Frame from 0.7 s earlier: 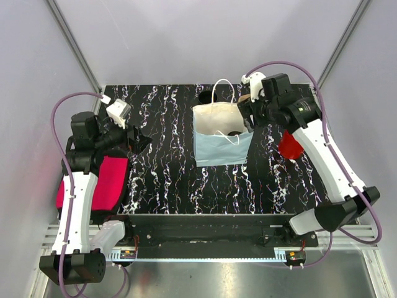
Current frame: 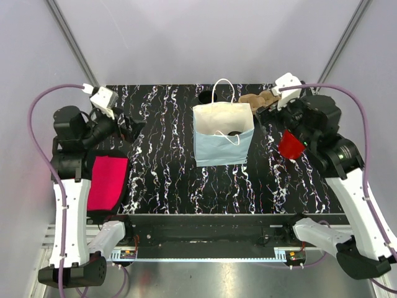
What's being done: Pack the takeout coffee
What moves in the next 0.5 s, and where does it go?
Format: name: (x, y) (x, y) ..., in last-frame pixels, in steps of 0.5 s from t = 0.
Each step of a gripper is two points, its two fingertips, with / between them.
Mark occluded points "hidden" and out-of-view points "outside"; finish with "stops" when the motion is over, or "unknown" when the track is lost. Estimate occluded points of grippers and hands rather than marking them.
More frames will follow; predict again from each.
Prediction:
robot's left gripper: (124, 110)/(145, 121) (92, 86)/(122, 96)
robot's right gripper: (258, 112)/(281, 97) (274, 92)/(304, 78)

